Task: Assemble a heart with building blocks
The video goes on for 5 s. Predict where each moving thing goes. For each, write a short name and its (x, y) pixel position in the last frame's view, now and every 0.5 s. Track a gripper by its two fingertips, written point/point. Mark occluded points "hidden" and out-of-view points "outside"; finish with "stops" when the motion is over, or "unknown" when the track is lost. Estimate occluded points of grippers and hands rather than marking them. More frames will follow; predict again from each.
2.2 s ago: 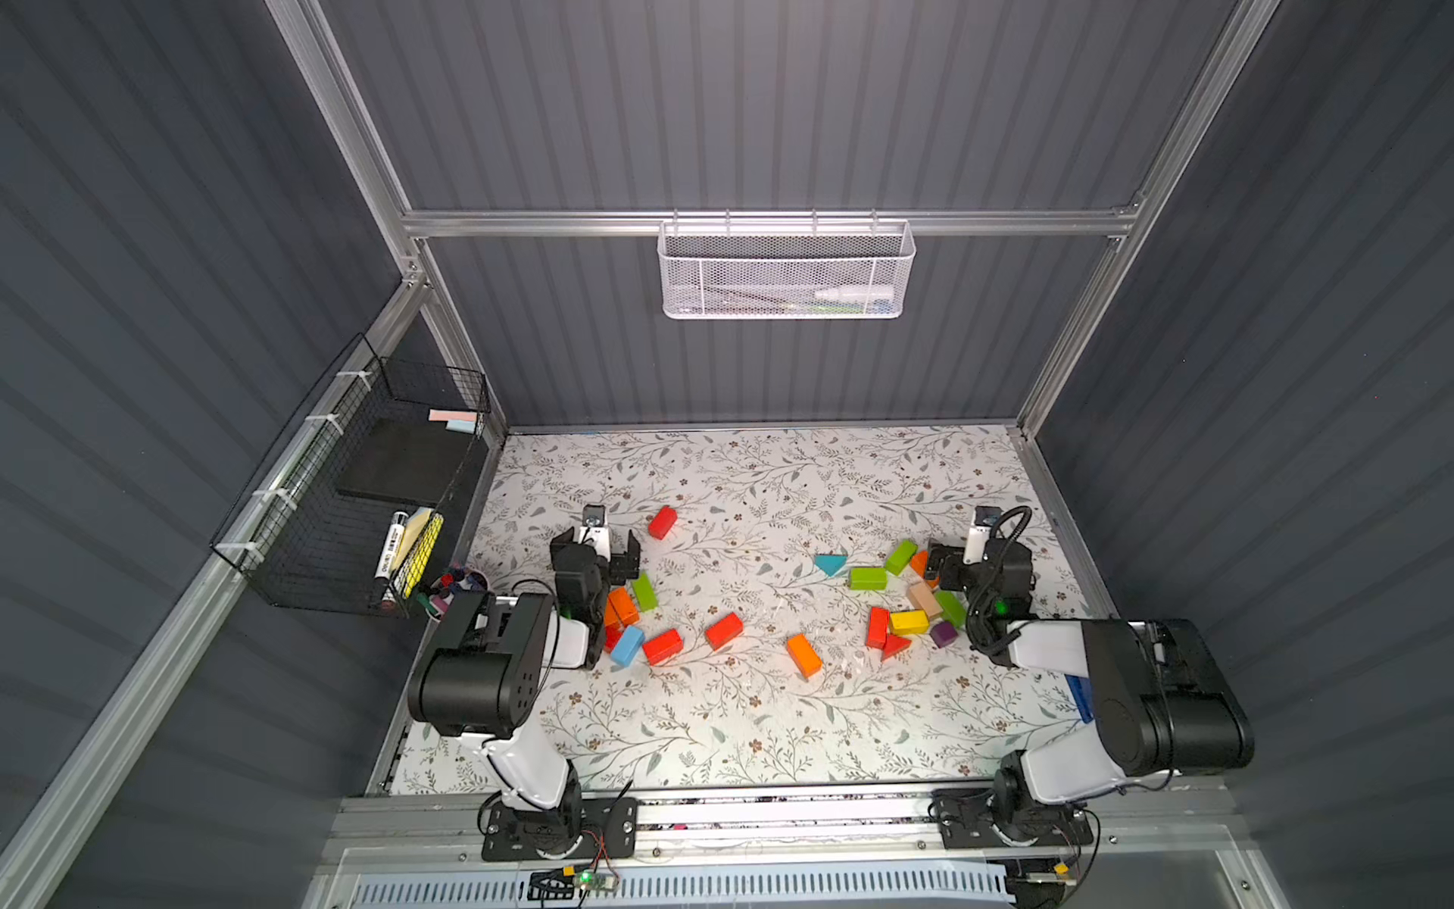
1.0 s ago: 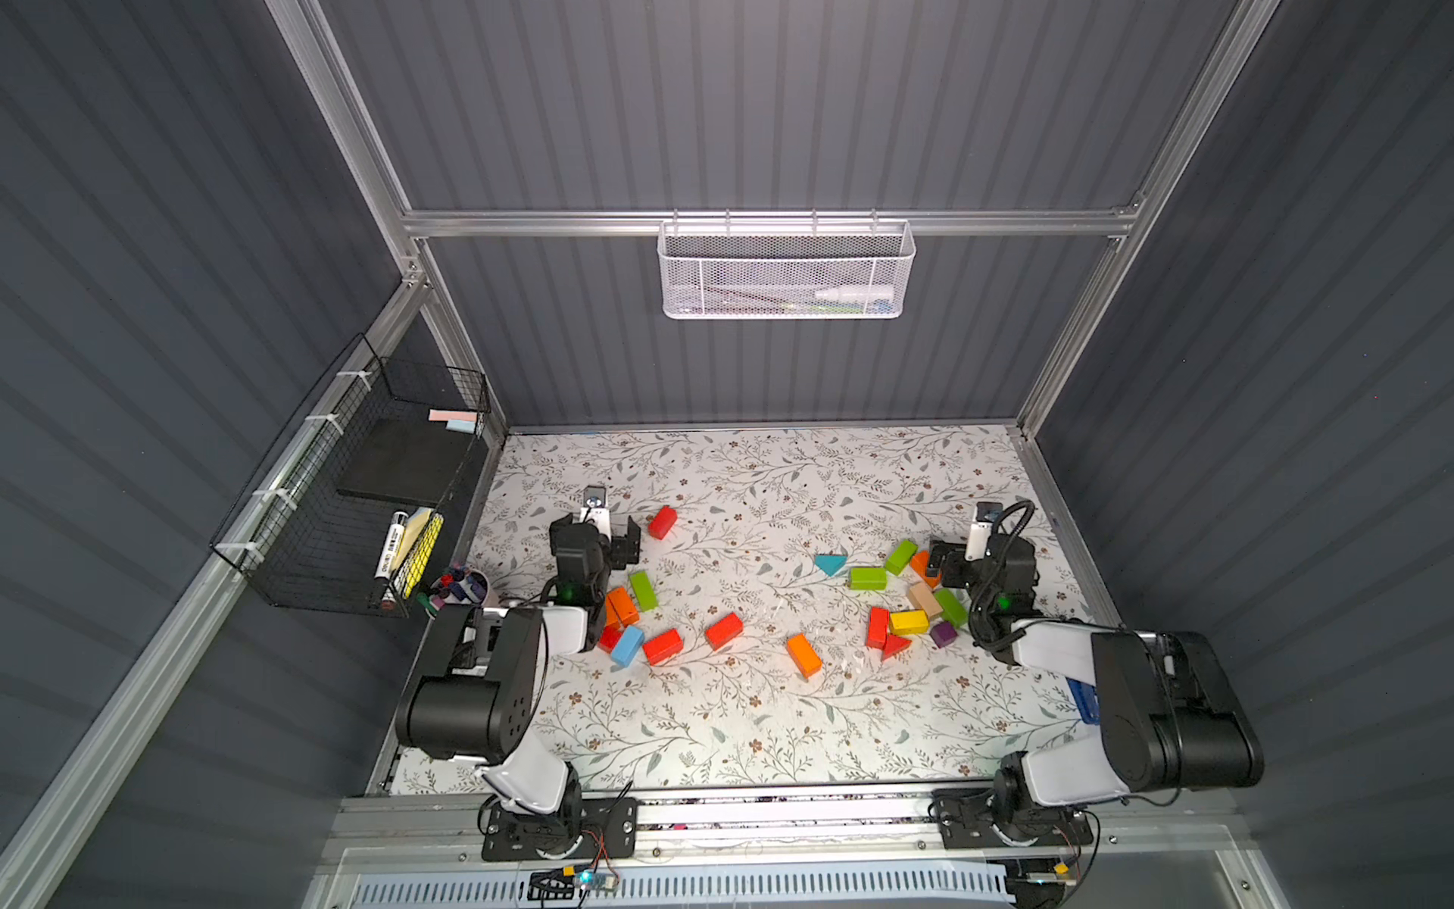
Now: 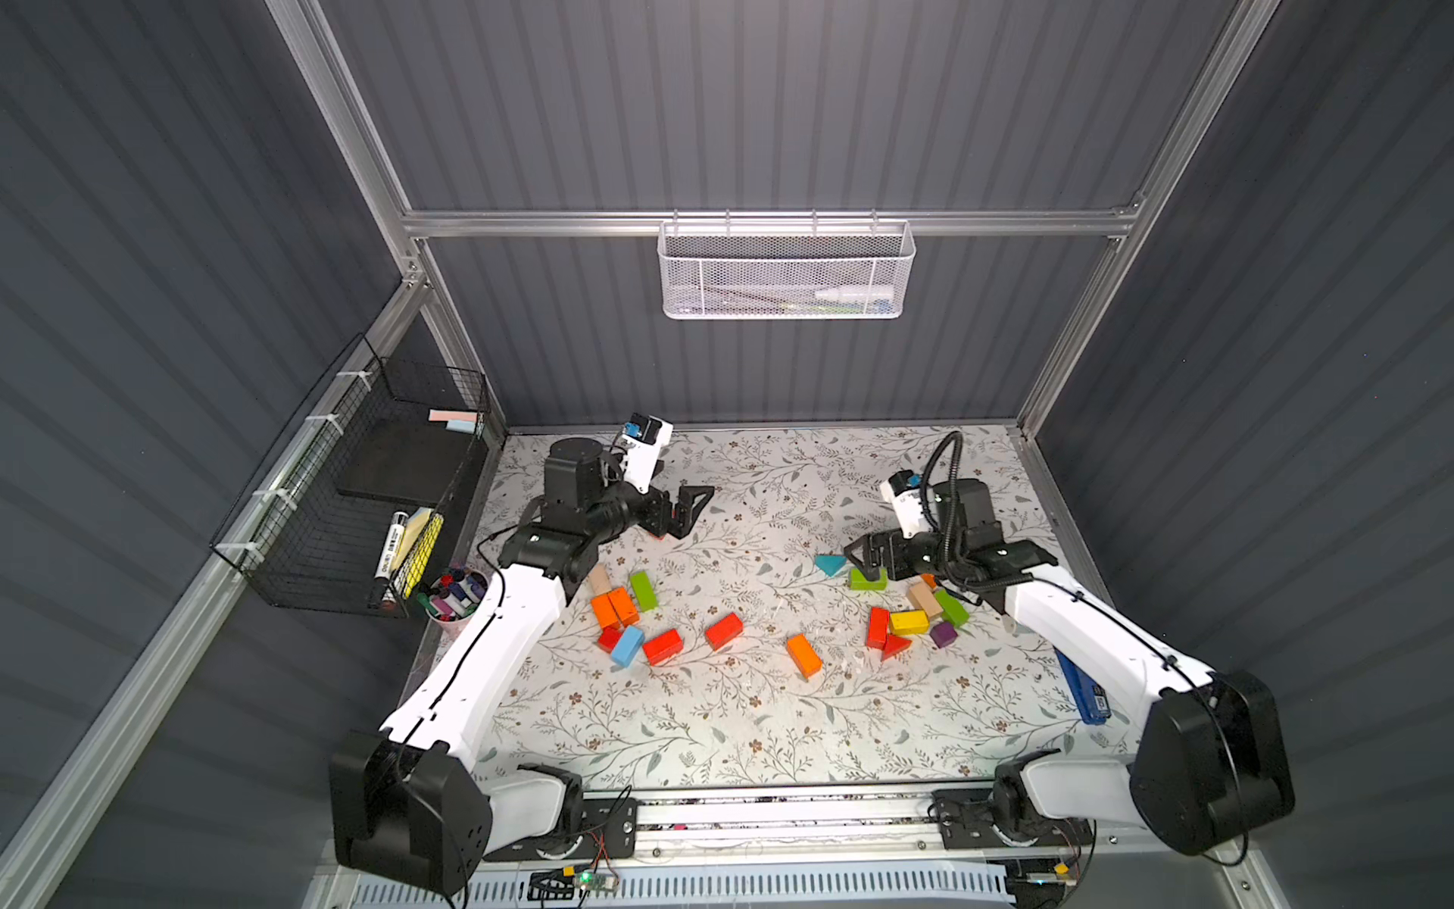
teal triangular block: (829, 561) (829, 561) (829, 561) hidden hidden hidden hidden (806, 582) (804, 582) hidden hidden
robot's right gripper: (849, 547)/(891, 537) (827, 576)/(859, 559) (825, 568)/(853, 551) (816, 562)/(839, 543) (822, 566)/(835, 554) (812, 560)/(820, 551) (781, 579)/(790, 567) (790, 571)/(806, 550) (802, 584)/(823, 559) (798, 589)/(816, 566) (795, 563)/(805, 551)

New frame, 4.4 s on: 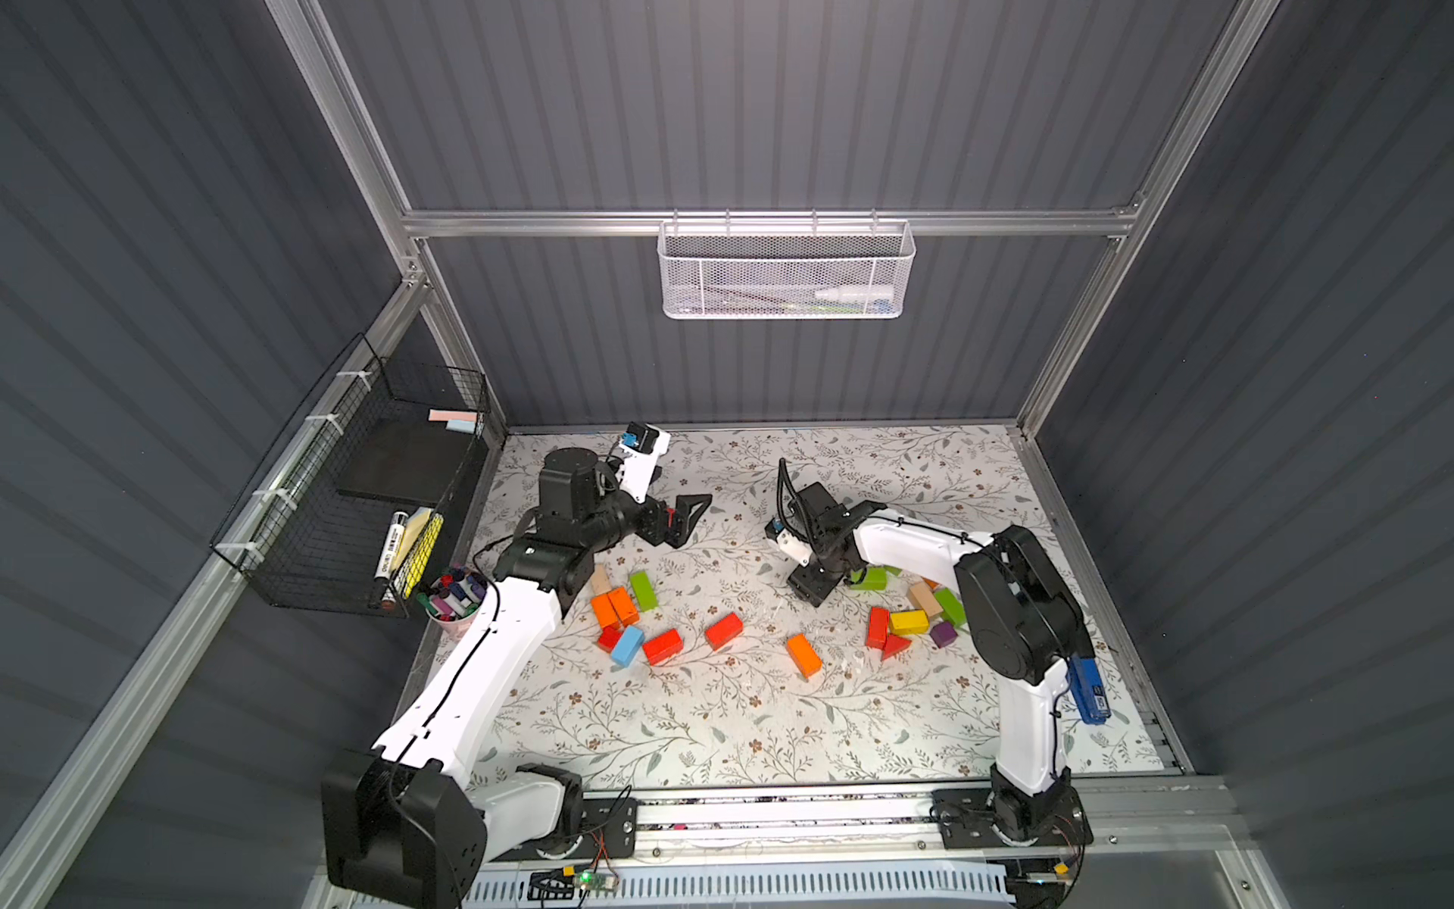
robot's right gripper: (799, 594)/(819, 570) (798, 566)/(808, 554) (785, 564)/(803, 543) (798, 562)/(815, 547) (798, 572)/(813, 558) (806, 565)/(816, 554) (801, 557)/(808, 544) (790, 569)/(797, 552) (782, 574)/(790, 556) (768, 588)/(779, 564) (781, 550)/(802, 531)

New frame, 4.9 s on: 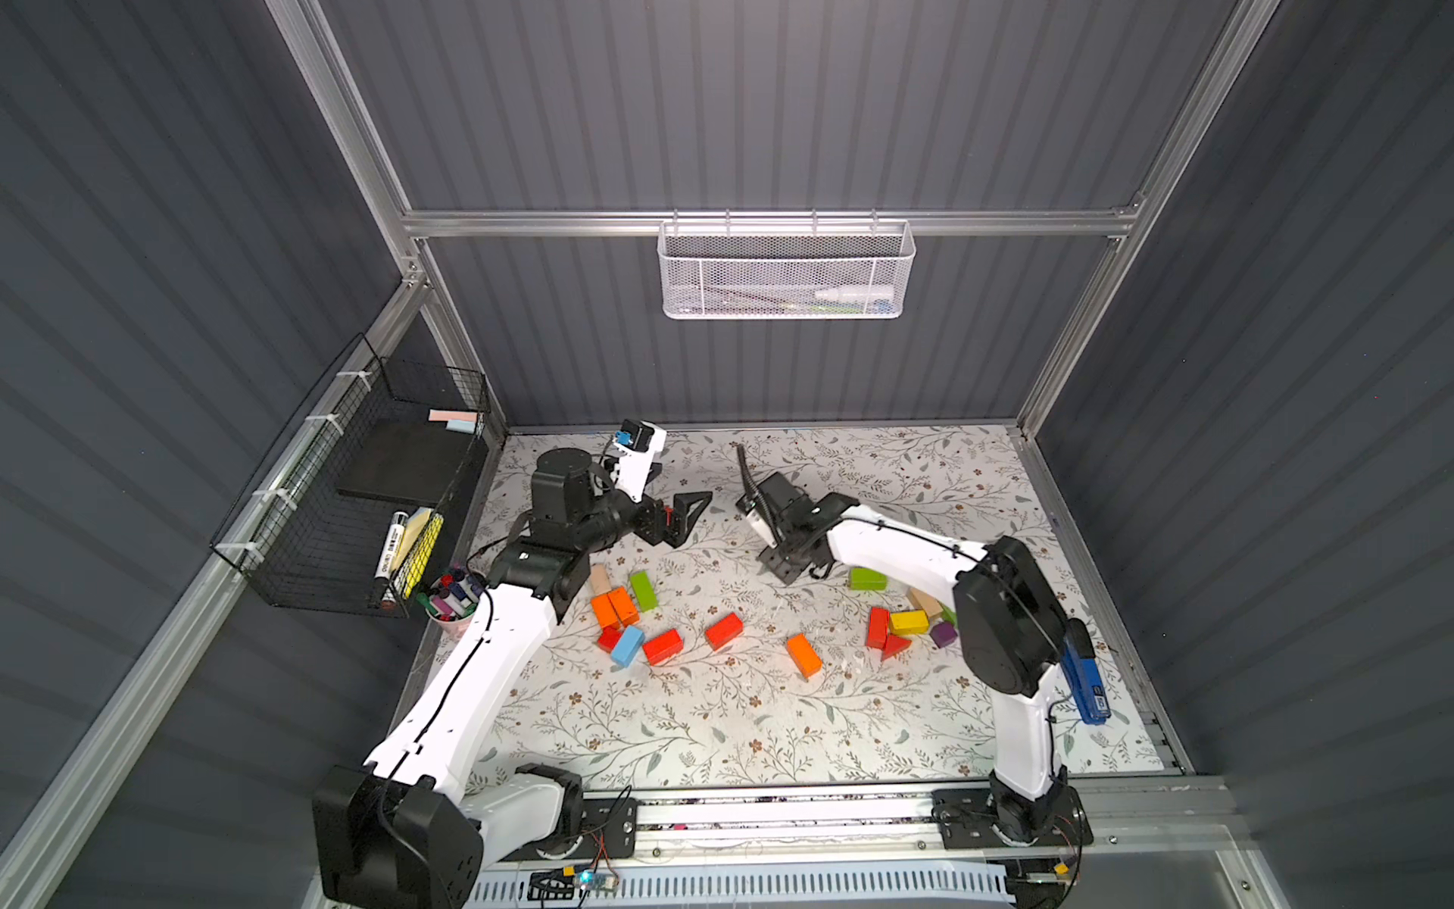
robot's left gripper: (663, 470)/(709, 494) (663, 470)/(709, 494) (664, 471)/(710, 494) (665, 470)/(710, 494) (706, 530)/(724, 533) (775, 591)/(775, 591) (779, 583)/(779, 583) stops

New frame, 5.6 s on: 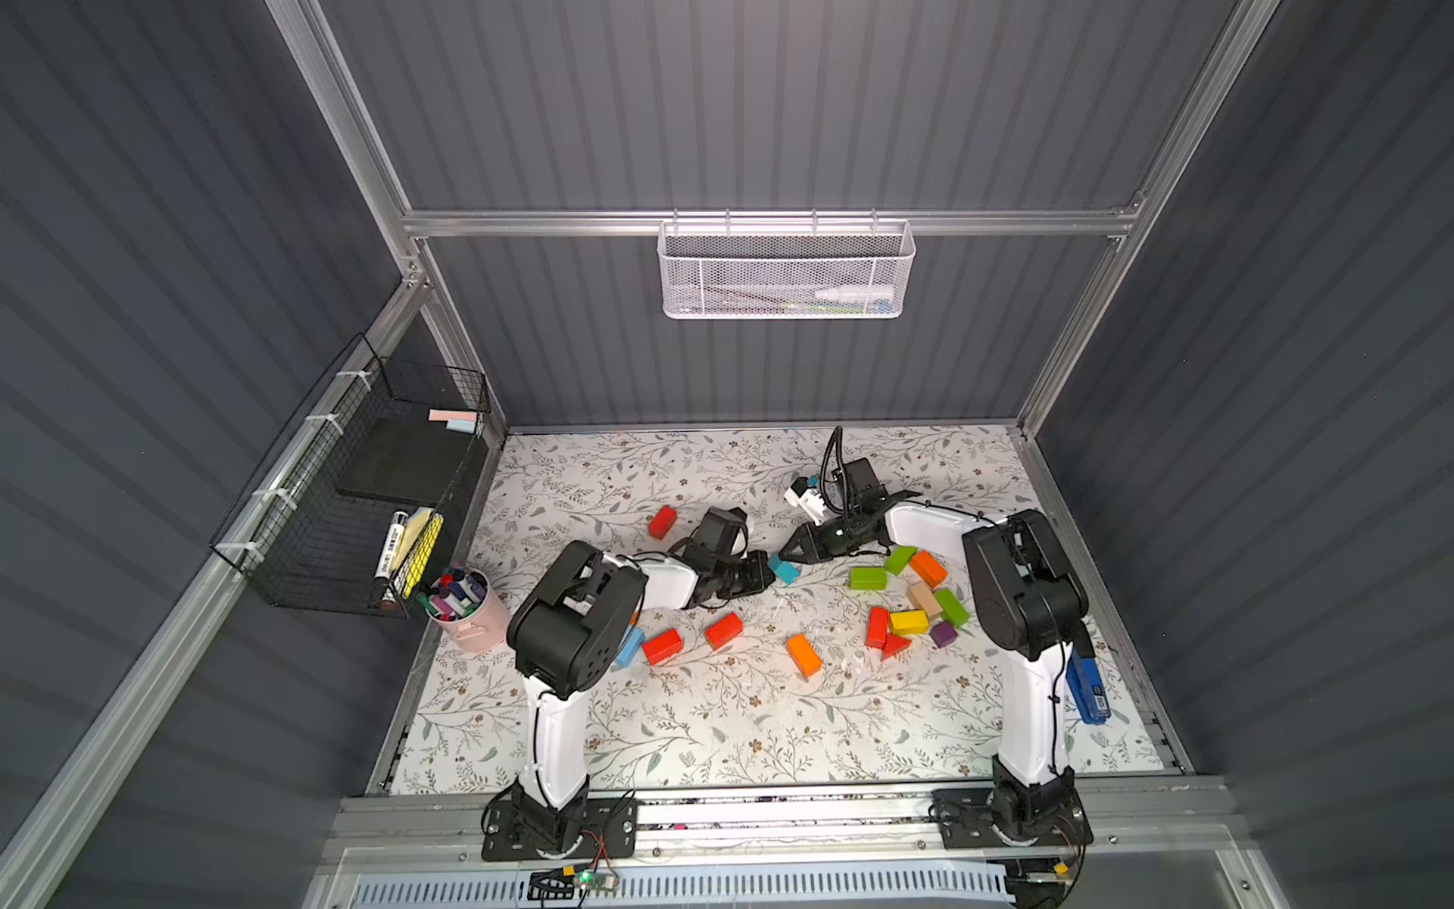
robot's left gripper: (772, 576)/(772, 576) (767, 572)/(767, 572) (763, 570)/(763, 570) (727, 554)/(727, 554) (710, 487)/(722, 488) (689, 481)/(711, 486) (666, 447)/(720, 461) (660, 456)/(716, 472) stops
robot's right gripper: (779, 555)/(783, 554) (774, 560)/(778, 559) (764, 567)/(768, 566) (771, 556)/(777, 554) (770, 588)/(777, 586) (772, 582)/(788, 579) (754, 572)/(771, 568) (737, 564)/(752, 561) (718, 550)/(730, 550) stops

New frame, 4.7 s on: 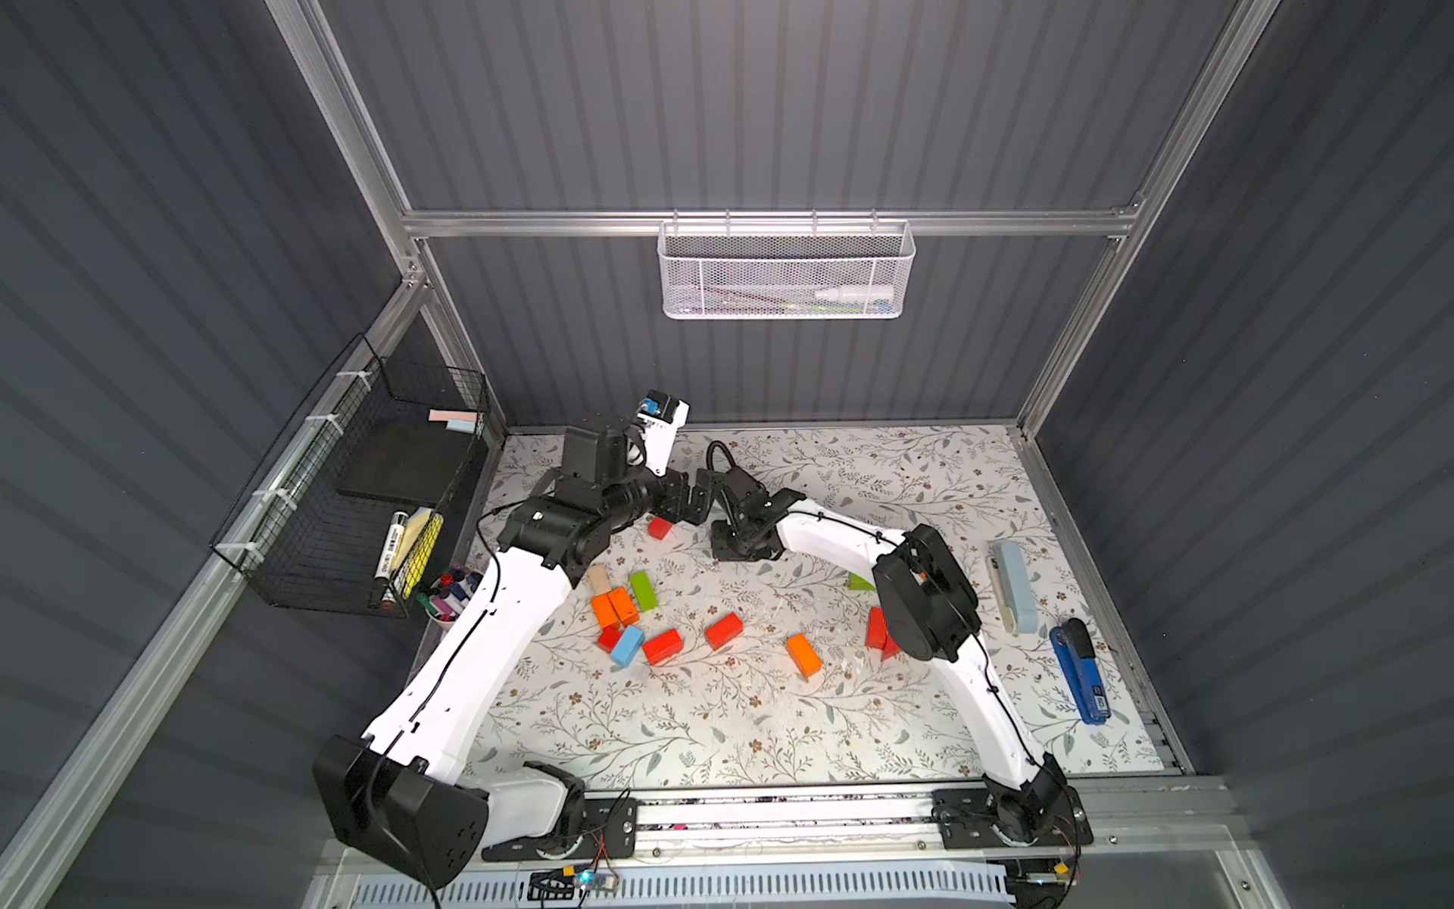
red rectangular block: (661, 523) (661, 523) (661, 523) (661, 523) (661, 523) (658, 524) (657, 525) (664, 529) (678, 535) (691, 541) (693, 542)
robot's left gripper: (668, 459)/(722, 477) (669, 460)/(723, 477) (669, 463)/(722, 480) (656, 489)/(708, 492) (653, 490)/(688, 488) (641, 516)/(670, 516) (648, 515)/(670, 515) (653, 514)/(667, 513) (653, 531)/(665, 524) (679, 538)/(690, 529) (680, 543)/(690, 532)
robot's right gripper: (717, 548)/(730, 548) (715, 546)/(728, 546) (712, 541)/(724, 541) (733, 551)/(749, 549) (766, 578)/(781, 573) (768, 576)/(783, 572) (766, 575)/(781, 572) (766, 579)/(780, 576) stops

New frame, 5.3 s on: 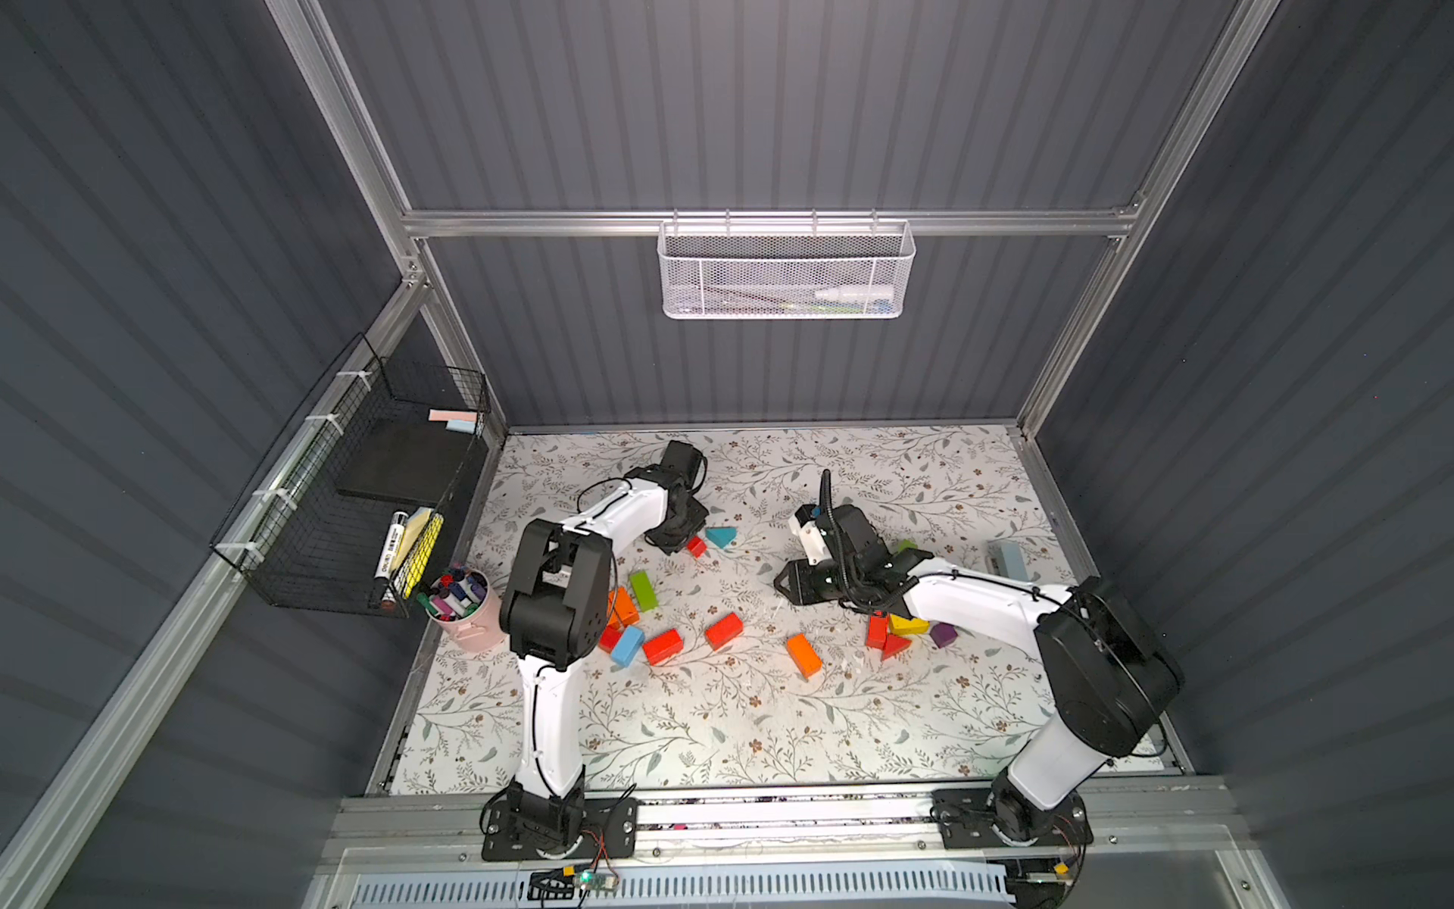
robot's left gripper: (680, 541)/(690, 530) (682, 537)/(692, 526) (684, 537)/(693, 527) (684, 537)/(695, 524) (686, 534)/(695, 522) (686, 534)/(695, 522) (683, 538)/(697, 519) (671, 519)/(705, 488) (653, 466)/(706, 456) (648, 474)/(703, 477) (648, 483)/(702, 487)
robot's right gripper: (775, 581)/(789, 579) (776, 580)/(790, 578) (779, 581)/(793, 579) (780, 582)/(794, 579) (780, 582)/(794, 580) (780, 582)/(795, 580) (781, 584)/(796, 582) (786, 609)/(805, 602) (790, 650)/(816, 638) (790, 636)/(808, 630) (785, 615)/(801, 612)

